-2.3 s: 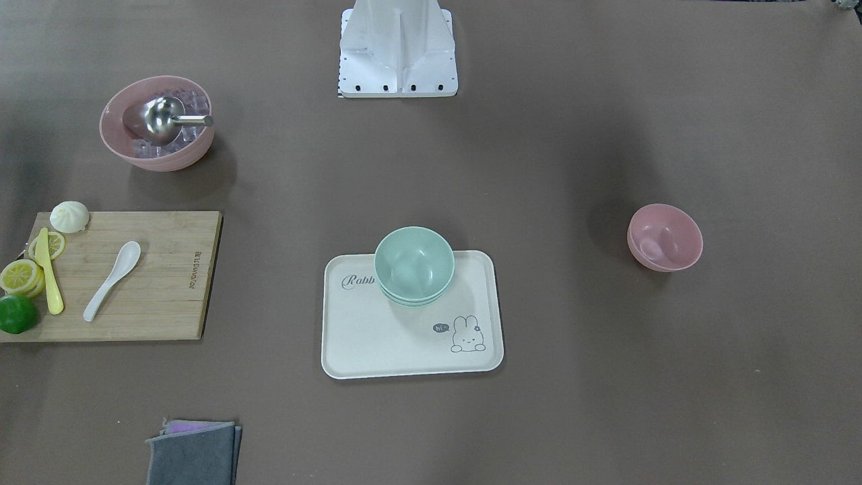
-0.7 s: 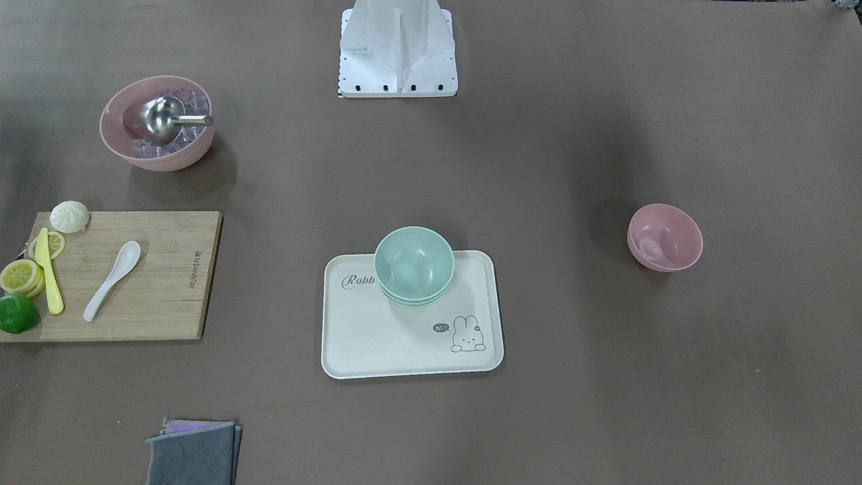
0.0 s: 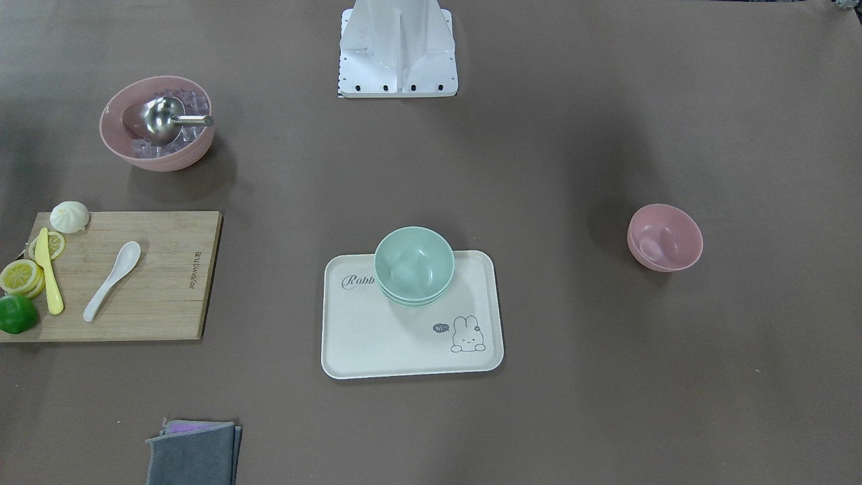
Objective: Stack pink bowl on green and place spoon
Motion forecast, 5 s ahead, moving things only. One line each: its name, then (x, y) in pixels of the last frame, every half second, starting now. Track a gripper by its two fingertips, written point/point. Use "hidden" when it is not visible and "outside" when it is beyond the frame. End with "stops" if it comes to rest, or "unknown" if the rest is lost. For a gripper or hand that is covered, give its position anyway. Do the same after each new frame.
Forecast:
small pink bowl: (665, 238) (665, 238) (665, 238) (665, 238) (665, 238) (604, 242) (535, 246) (473, 249) (447, 247) (421, 246) (414, 249)
white spoon: (113, 279) (113, 279) (113, 279) (113, 279) (113, 279) (113, 279) (113, 279) (113, 279) (114, 278) (114, 278) (155, 279)
robot's left gripper: outside outside/(833, 208) (786, 227)/(739, 223) (727, 230)/(687, 226) (707, 234)/(681, 232) (667, 239)/(665, 239) (591, 252)/(589, 252) (507, 248)/(505, 248) (468, 244)/(466, 244) (456, 243)/(454, 243) (455, 246)/(452, 246)
robot's right gripper: outside outside (1, 235)/outside (52, 241)/outside (61, 244)/(10, 252) (70, 249)/(26, 255) (103, 255)/(61, 257) (117, 276)/(81, 271) (122, 289)/(92, 282) (115, 287)/(103, 284) (122, 289)/(113, 287)

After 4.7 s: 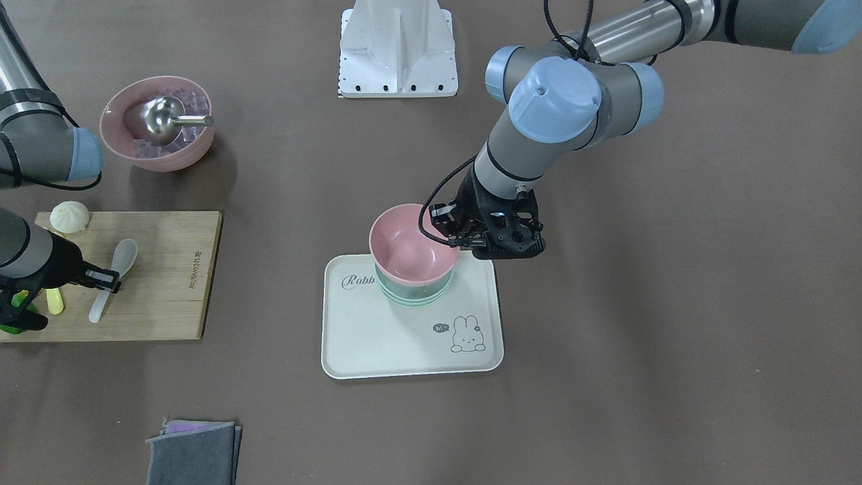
white spoon: (114, 278) (172, 280) (230, 282) (284, 281) (335, 278) (386, 274) (396, 273) stops
robot's left gripper: (455, 243)/(453, 243) (455, 247)/(446, 248) (514, 251)/(468, 249) (653, 245)/(605, 235) (682, 244)/(635, 233) (682, 244)/(634, 234) (698, 246)/(650, 236) (792, 245)/(741, 232) outside/(831, 221) outside/(850, 195) outside/(850, 189)
robot's right gripper: (114, 287)/(106, 285) (129, 291)/(120, 290) (198, 302)/(189, 300) (320, 289)/(312, 285) (395, 284)/(387, 280) (384, 281)/(360, 272) (206, 295)/(164, 281) (29, 295)/outside outside outside outside

